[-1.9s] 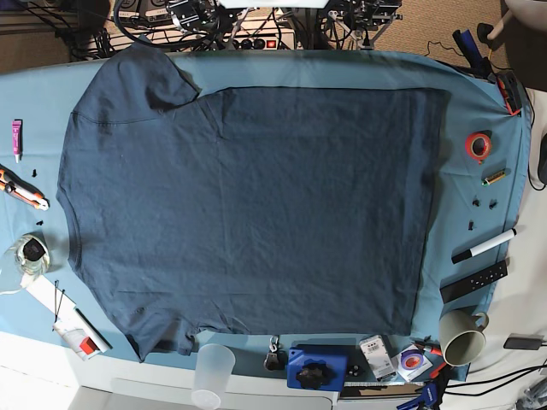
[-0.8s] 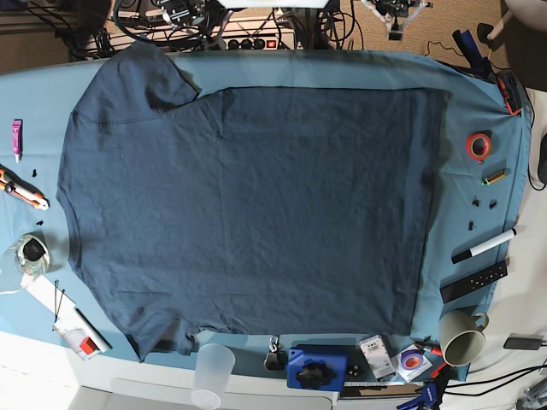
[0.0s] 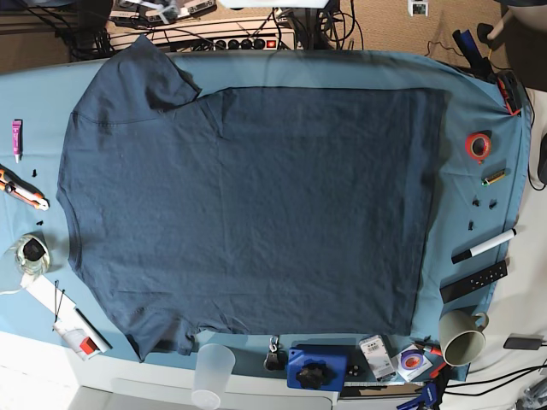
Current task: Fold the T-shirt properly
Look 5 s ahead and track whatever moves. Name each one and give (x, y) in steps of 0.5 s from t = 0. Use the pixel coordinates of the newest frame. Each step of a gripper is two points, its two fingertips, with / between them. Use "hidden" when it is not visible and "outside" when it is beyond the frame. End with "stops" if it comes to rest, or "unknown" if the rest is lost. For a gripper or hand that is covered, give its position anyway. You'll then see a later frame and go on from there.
robot's left gripper: outside outside (416, 33)/(415, 33) (416, 35)/(415, 35) (418, 36)/(417, 36) (418, 37)/(417, 37) (418, 44)/(417, 44) (425, 89)/(407, 88) (446, 106)/(430, 109) (452, 112)/(441, 116) (435, 106)/(426, 109)
robot's right gripper: outside outside (79, 47)/(78, 47) (70, 55)/(46, 59) (100, 62)/(81, 64) (109, 72)/(93, 71) (136, 73)/(125, 72) (146, 74)/(135, 72) stops

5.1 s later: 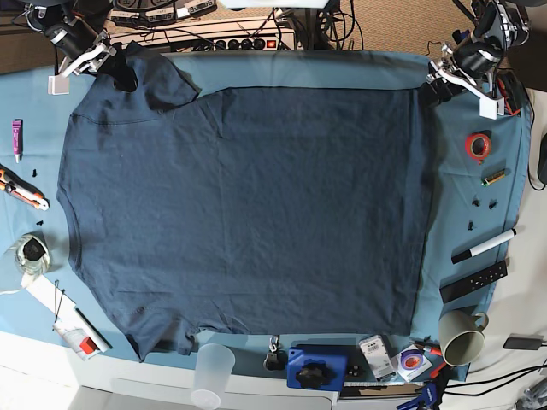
dark blue T-shirt: (244, 206) (244, 206) (244, 206) (244, 206) (244, 206) (248, 192) (252, 177) (256, 163) (254, 177) (254, 194) (251, 205)
robot's left gripper: (435, 104)/(426, 107) (446, 109)/(434, 112) (447, 107)/(430, 111) (412, 110)/(395, 113) (428, 115)/(424, 117) (420, 108)/(419, 109) (450, 85)/(449, 85) (462, 76)/(461, 77) (455, 113)/(454, 113) (472, 155)/(471, 155) (446, 189)/(444, 189)
robot's right gripper: (147, 73)/(136, 71) (147, 73)/(136, 71) (147, 73)/(136, 71) (147, 73)/(136, 71) (141, 72)/(139, 72) (135, 67)/(135, 67) (119, 31)/(118, 30) (115, 46)/(115, 46) (101, 88)/(101, 88) (101, 122)/(100, 122) (105, 153)/(104, 153)

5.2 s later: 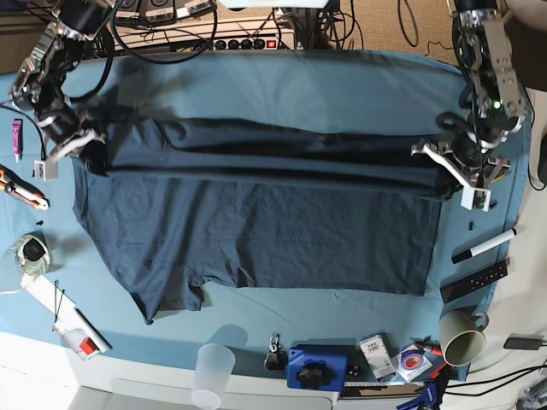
robot's left gripper: (444, 197)/(442, 197) (445, 228)/(443, 228) (443, 228)/(441, 228) (440, 233)/(439, 233) (451, 233)/(433, 234) (455, 245)/(434, 246) (469, 197)/(449, 201) (446, 187)/(424, 192) (436, 184)/(416, 188) stops
robot's right gripper: (106, 162)/(106, 162) (116, 187)/(115, 187) (117, 197)/(116, 197) (116, 204)/(116, 204) (120, 208)/(109, 207) (94, 226)/(82, 225) (75, 212)/(64, 209) (78, 206)/(66, 203) (67, 174)/(56, 170) (87, 150)/(74, 146) (106, 144)/(96, 139)

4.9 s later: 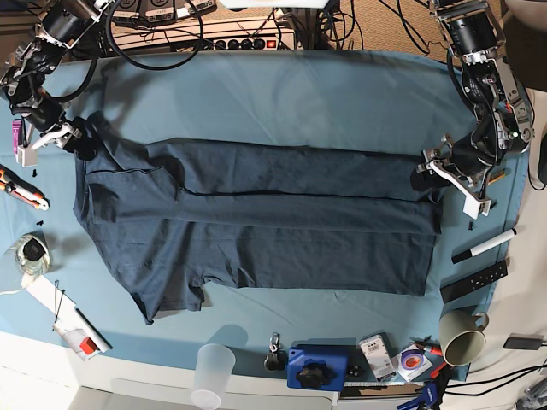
dark blue T-shirt: (250, 218) (250, 218) (253, 213) (256, 206) (263, 176) (265, 161) (264, 154) stops
robot's left gripper: (436, 184)/(416, 188) (430, 184)/(421, 185) (436, 178)/(435, 178) (441, 155)/(439, 155) (458, 123)/(456, 123) (464, 105)/(463, 105) (474, 105)/(459, 107) (483, 139)/(465, 137) (484, 182)/(464, 179) (449, 172)/(430, 167) (448, 173)/(428, 169)
robot's right gripper: (102, 146)/(93, 141) (112, 144)/(110, 143) (96, 142)/(95, 142) (95, 126)/(93, 125) (93, 110)/(91, 109) (89, 84)/(87, 83) (91, 88)/(84, 87) (70, 122)/(63, 121) (78, 205)/(70, 205) (123, 233)/(115, 234) (143, 208)/(136, 207)

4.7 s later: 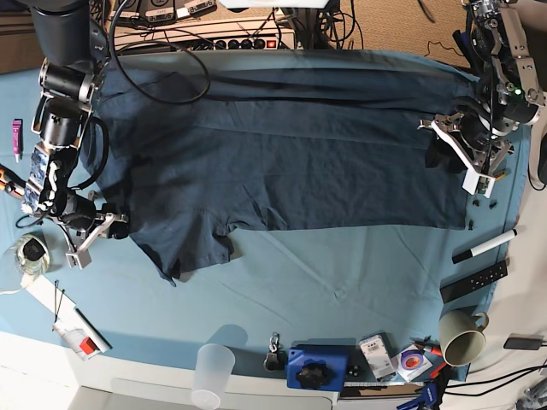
robot's left gripper: (448, 173)/(428, 169) (447, 174)/(428, 169) (447, 173)/(428, 169) (447, 174)/(428, 169) (447, 174)/(428, 169) (448, 175)/(428, 171) (448, 176)/(428, 171) (442, 183)/(422, 179) (458, 213)/(438, 210) (461, 222)/(444, 224) (450, 223)/(445, 223)
robot's right gripper: (129, 221)/(122, 221) (143, 203)/(141, 203) (151, 184)/(150, 184) (155, 157)/(153, 158) (140, 182)/(130, 186) (114, 202)/(103, 204) (131, 215)/(123, 212) (160, 220)/(152, 217) (161, 220)/(153, 217) (161, 220)/(153, 217) (158, 216)/(157, 216)

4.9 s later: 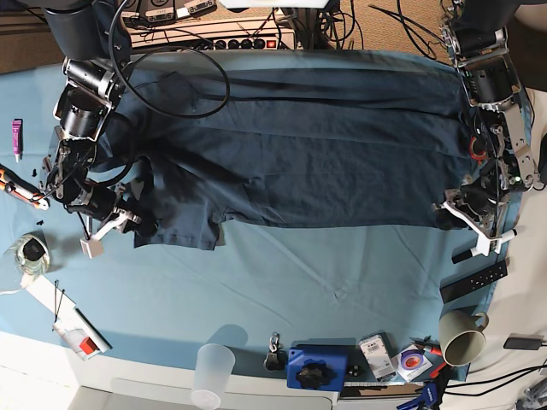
dark blue T-shirt: (270, 149) (269, 149) (268, 149) (268, 147) (270, 138) (272, 127) (272, 117) stops
robot's left gripper: (453, 223)/(440, 224) (442, 220)/(441, 220) (444, 227)/(443, 227) (461, 211)/(460, 211) (457, 195)/(456, 195) (457, 177)/(456, 177) (477, 161)/(476, 161) (475, 149)/(474, 149) (474, 179)/(455, 174) (464, 164)/(445, 161) (462, 165)/(443, 162)
robot's right gripper: (160, 219)/(155, 217) (147, 223)/(147, 223) (136, 243)/(135, 243) (144, 235)/(143, 235) (141, 204)/(140, 204) (123, 172)/(123, 173) (117, 146)/(116, 146) (121, 131)/(120, 131) stops

